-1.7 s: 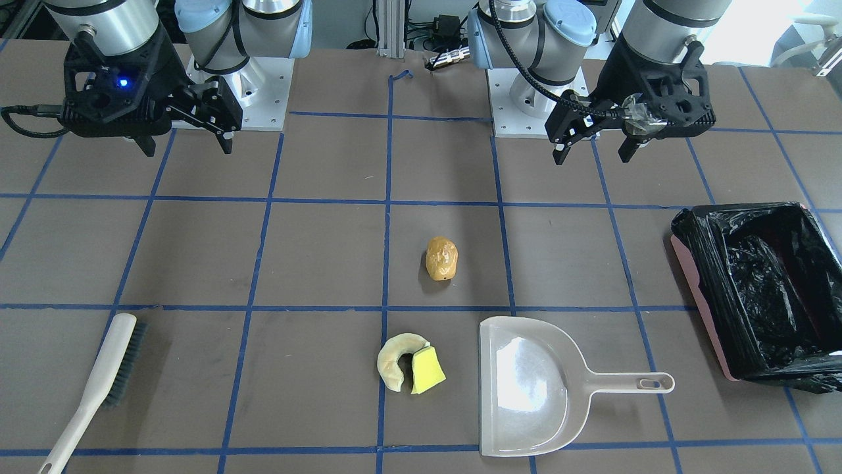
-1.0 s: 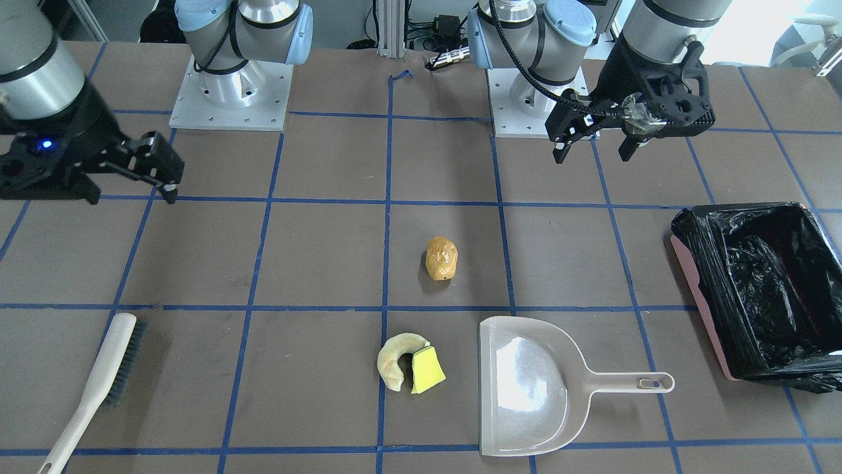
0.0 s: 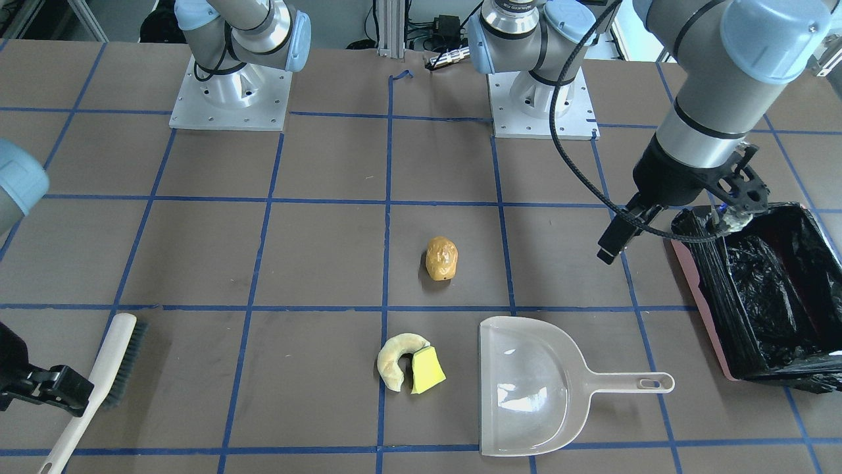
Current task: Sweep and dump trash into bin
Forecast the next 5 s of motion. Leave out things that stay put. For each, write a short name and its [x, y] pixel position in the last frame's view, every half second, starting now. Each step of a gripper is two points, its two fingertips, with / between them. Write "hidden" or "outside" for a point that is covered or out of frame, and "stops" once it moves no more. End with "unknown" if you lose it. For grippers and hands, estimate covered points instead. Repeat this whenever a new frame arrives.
white hand brush: [97, 387] [97, 387] [97, 387] [97, 387] [97, 387] [97, 387] [101, 387] [106, 388] [112, 388] [168, 380] [248, 368]
robot's left gripper: [636, 227]/[604, 260] [618, 262]/[608, 307] [618, 307]/[613, 354] [619, 350]/[615, 398] [624, 368]/[619, 418] [627, 368]/[627, 417] [625, 384]/[626, 403] [646, 379]/[648, 398] [618, 374]/[621, 394] [611, 369]/[614, 388] [618, 367]/[622, 386]
robot's right gripper: [81, 410]/[13, 404] [53, 460]/outside [74, 465]/[16, 457] [85, 460]/[37, 454] [80, 460]/[49, 457] [88, 455]/[54, 451] [91, 449]/[60, 446] [82, 451]/[64, 449] [82, 454]/[65, 453] [145, 452]/[127, 451] [255, 423]/[239, 420]

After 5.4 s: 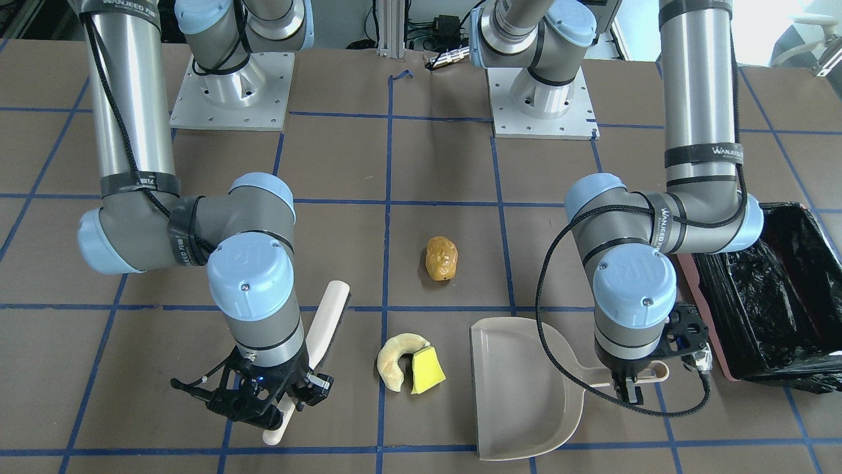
white hand brush: [311, 358] [331, 361] [358, 366] [396, 376] [434, 385] [466, 384] [451, 368] [392, 338] [369, 290] [363, 261] [381, 258]
beige dustpan: [538, 388] [538, 388] [538, 388] [538, 388] [538, 388] [538, 388] [534, 388] [526, 383] [537, 353] [541, 328] [537, 309]
pale curved peel: [397, 357] [397, 357] [409, 361] [443, 374] [477, 387] [504, 397] [509, 400] [497, 395] [507, 365] [511, 340] [507, 321]
yellow sponge piece: [426, 371] [426, 371] [436, 376] [466, 392] [495, 407] [515, 422] [517, 430] [507, 427] [516, 395] [519, 368] [515, 346]
robot's left gripper: [616, 367]/[621, 387] [616, 367]/[621, 387] [616, 368]/[621, 387] [617, 368]/[621, 387] [616, 368]/[621, 387] [616, 368]/[621, 387] [616, 368]/[621, 387] [603, 366]/[607, 386] [604, 347]/[607, 365] [618, 314]/[619, 331] [610, 291]/[612, 307]
robot's right gripper: [301, 404]/[286, 399] [327, 403]/[312, 399] [343, 410]/[329, 406] [374, 424]/[360, 418] [416, 435]/[401, 429] [462, 430]/[447, 425] [460, 418]/[444, 413] [381, 387]/[365, 382] [339, 328]/[325, 324] [360, 291]/[346, 287] [371, 284]/[358, 280]

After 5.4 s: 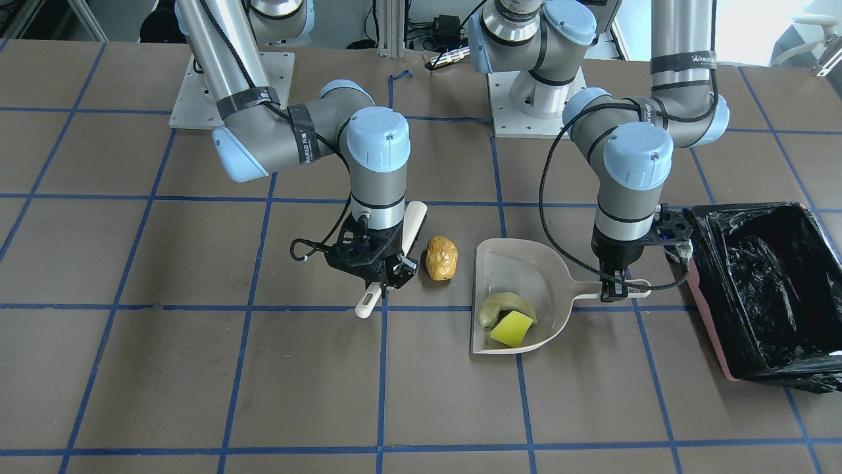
white hand brush: [396, 255] [419, 270] [442, 284] [458, 294] [451, 293] [444, 291] [432, 290] [387, 298] [295, 323] [204, 348] [136, 366]
beige dustpan: [533, 294] [525, 291] [518, 289] [511, 287] [510, 285] [509, 284] [507, 281] [512, 281] [532, 285] [552, 289] [593, 284]
brown potato: [442, 259] [466, 263] [491, 267] [508, 269] [501, 264] [494, 259] [490, 257] [497, 258] [521, 261] [546, 264] [590, 258]
pale curved peel: [504, 307] [503, 306] [502, 306] [501, 305] [500, 303] [499, 301] [498, 299] [503, 299] [524, 304] [544, 309] [584, 303]
yellow sponge piece: [512, 329] [507, 326] [502, 323] [499, 321] [498, 319] [498, 317] [496, 315] [504, 316] [529, 324] [554, 332] [599, 328]
robot's left gripper: [604, 286]/[606, 301] [594, 281]/[595, 296] [582, 281]/[584, 295] [580, 278]/[582, 293] [580, 279]/[582, 293] [579, 277]/[581, 292] [576, 274]/[578, 288] [575, 272]/[577, 287] [569, 273]/[571, 288] [598, 282]/[603, 299] [681, 275]/[689, 293]
robot's right gripper: [383, 293]/[371, 289] [398, 304]/[386, 299] [423, 324]/[411, 318] [449, 335]/[437, 328] [445, 329]/[432, 323] [432, 325]/[419, 319] [429, 323]/[416, 318] [392, 326]/[377, 322] [313, 347]/[297, 344] [196, 392]/[178, 391] [114, 424]/[98, 423]

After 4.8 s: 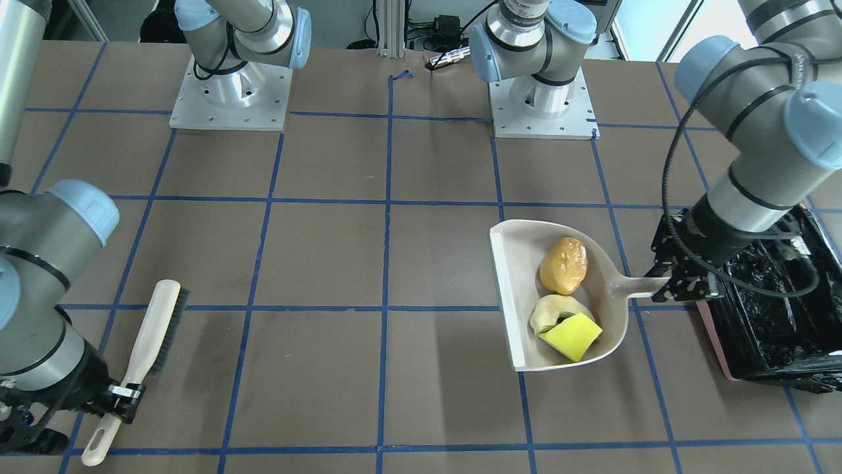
white hand brush: [141, 365] [124, 369] [107, 374] [98, 376] stops
beige dustpan: [566, 292] [653, 265] [740, 237] [790, 228] [805, 236] [820, 243] [827, 247] [825, 245] [824, 243] [824, 250] [826, 262]
brown potato: [563, 266] [651, 241] [738, 215] [791, 208] [810, 219] [829, 230] [822, 242] [784, 254] [747, 267] [733, 270] [732, 269]
pale curved peel: [558, 312] [643, 284] [728, 255] [779, 245] [796, 253] [814, 260] [822, 263] [820, 259] [818, 255] [820, 253] [802, 251]
yellow sponge piece: [571, 337] [660, 307] [748, 277] [799, 266] [812, 273] [825, 280] [830, 283] [827, 280] [823, 277] [826, 276] [808, 281]
robot's left gripper: [649, 282]/[656, 300] [753, 254]/[763, 272] [841, 230]/outside outside outside outside outside outside outside outside outside
robot's right gripper: [132, 417]/[115, 415] [97, 430]/[80, 429] [91, 429]/[75, 429] [94, 427]/[77, 427] [97, 425]/[81, 425] [108, 421]/[68, 422] [108, 400]/[47, 401] [188, 329]/[120, 331] [252, 216]/[182, 218] [252, 162]/[183, 165] [243, 167]/[173, 168]

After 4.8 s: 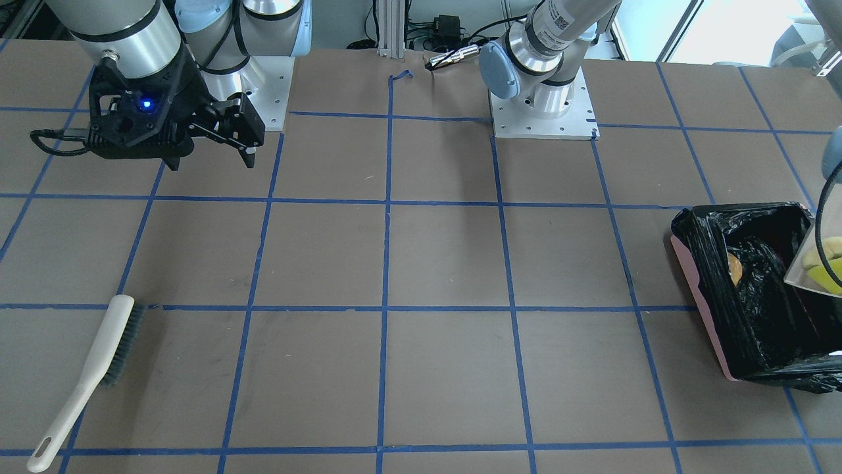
beige dustpan: [824, 257] [832, 273] [832, 276] [819, 240] [745, 250] [661, 286] [621, 320] [582, 353] [551, 378] [547, 377] [544, 377]
pale curved peel: [824, 253] [756, 247] [746, 248] stops
yellow sponge piece: [829, 275] [762, 293] stops
robot's left gripper: outside outside outside outside outside [750, 288]/[754, 308] [686, 328]/[690, 347] [660, 355]/[664, 375] [630, 366]/[634, 385] [625, 371]/[627, 390] [624, 377]/[626, 396]

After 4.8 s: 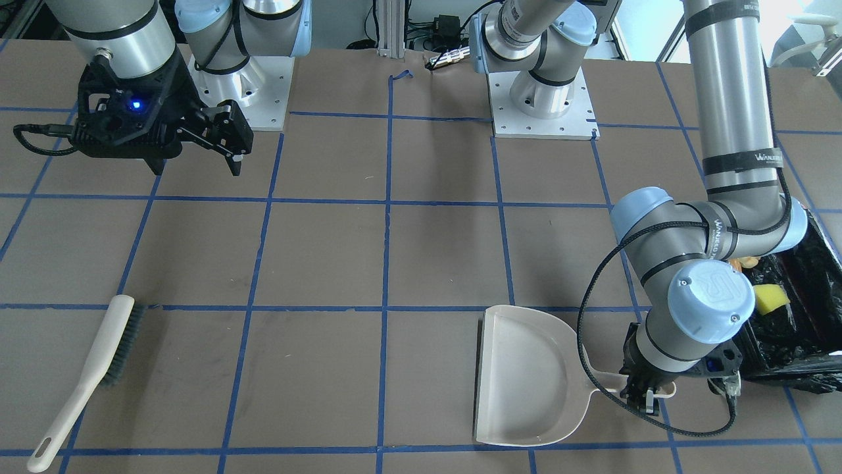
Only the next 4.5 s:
robot's left gripper: [625, 377]/[626, 395] [623, 377]/[625, 396] [625, 377]/[627, 395] [623, 370]/[628, 402] [637, 353]/[638, 404] [663, 315]/[629, 356] [650, 251]/[595, 274] [632, 210]/[571, 224] [615, 208]/[553, 215] [605, 202]/[543, 205]

